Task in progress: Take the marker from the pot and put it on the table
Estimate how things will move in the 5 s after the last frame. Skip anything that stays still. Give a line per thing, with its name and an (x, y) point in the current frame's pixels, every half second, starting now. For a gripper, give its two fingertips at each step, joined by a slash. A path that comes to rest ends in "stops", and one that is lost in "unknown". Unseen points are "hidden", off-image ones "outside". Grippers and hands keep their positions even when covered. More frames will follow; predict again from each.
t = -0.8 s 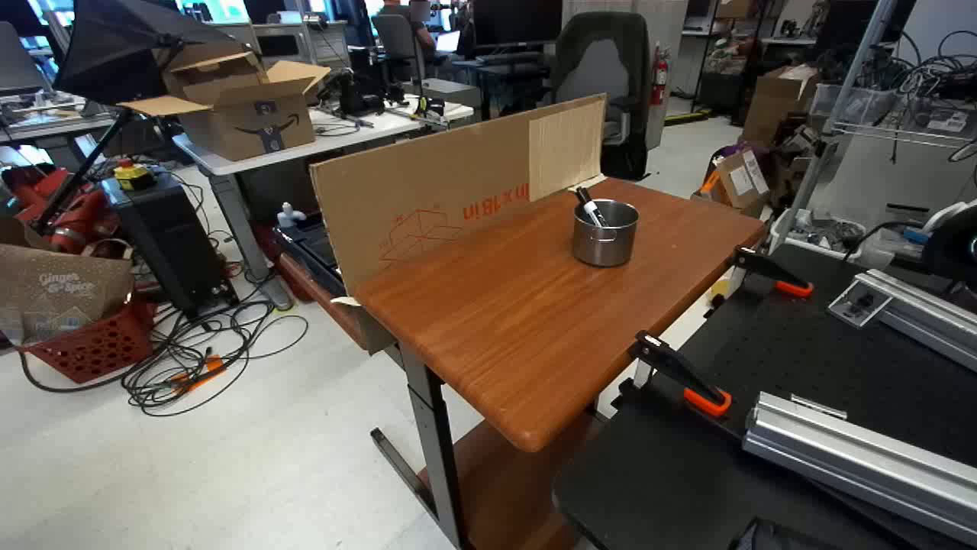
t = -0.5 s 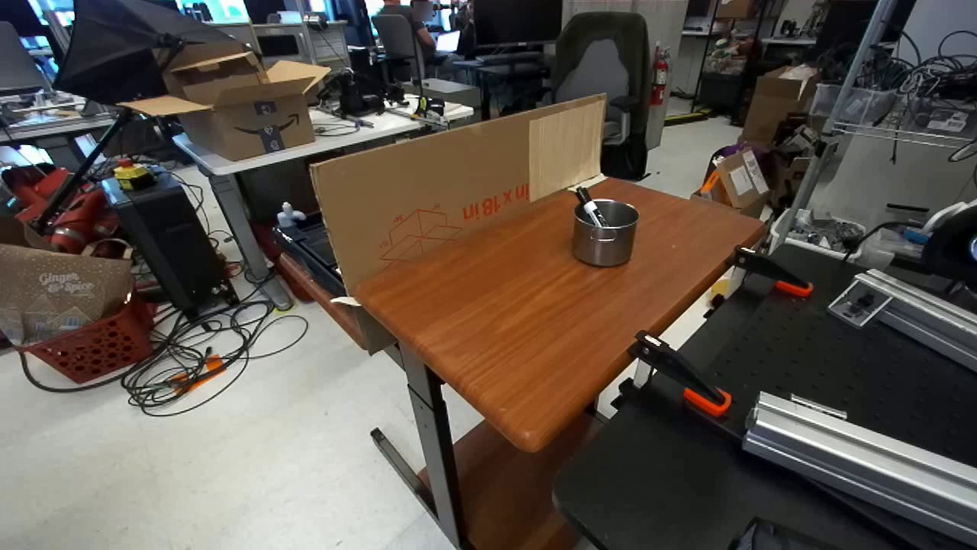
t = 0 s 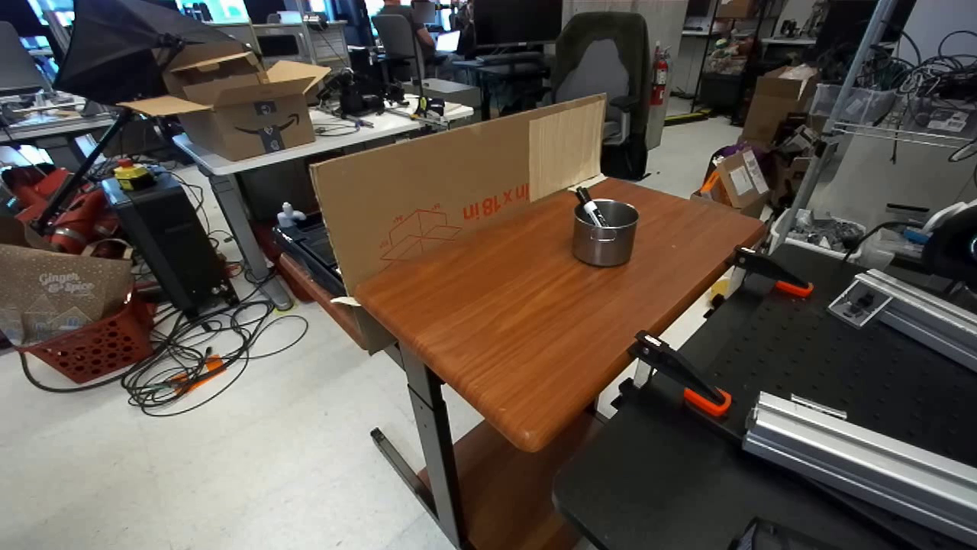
black and white marker: (595, 218) (595, 218) (595, 218) (595, 218) (595, 218) (595, 218) (595, 218) (595, 217) (593, 190) (605, 148) (607, 138)
gripper: outside (774, 64)/(728, 67) (711, 106)/(665, 111) (658, 139)/(615, 148) (623, 168)/(582, 180) (610, 184)/(569, 196) (597, 198)/(571, 206) (586, 199)/(577, 202) (582, 174)/(573, 176) (602, 113)/(592, 113) (618, 114)/(607, 112)

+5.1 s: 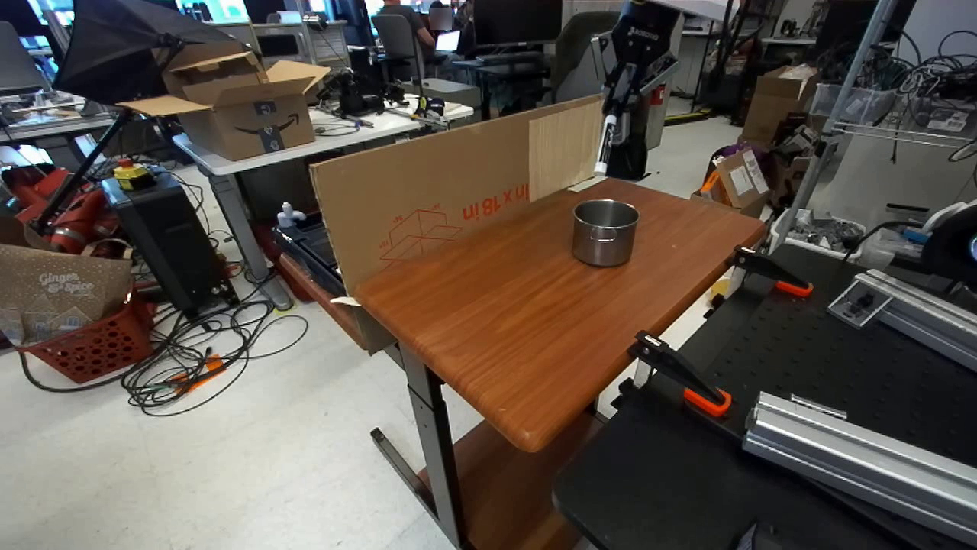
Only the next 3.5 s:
black and white marker: (606, 139) (598, 161) (589, 189) (579, 201) (577, 208) (571, 212) stops
gripper: (616, 117)/(606, 114) (612, 141)/(601, 138) (604, 173)/(594, 169) (590, 190)/(581, 187) (587, 209)/(578, 206) (596, 209)/(569, 201) (608, 209)/(564, 197) (598, 188)/(555, 174)

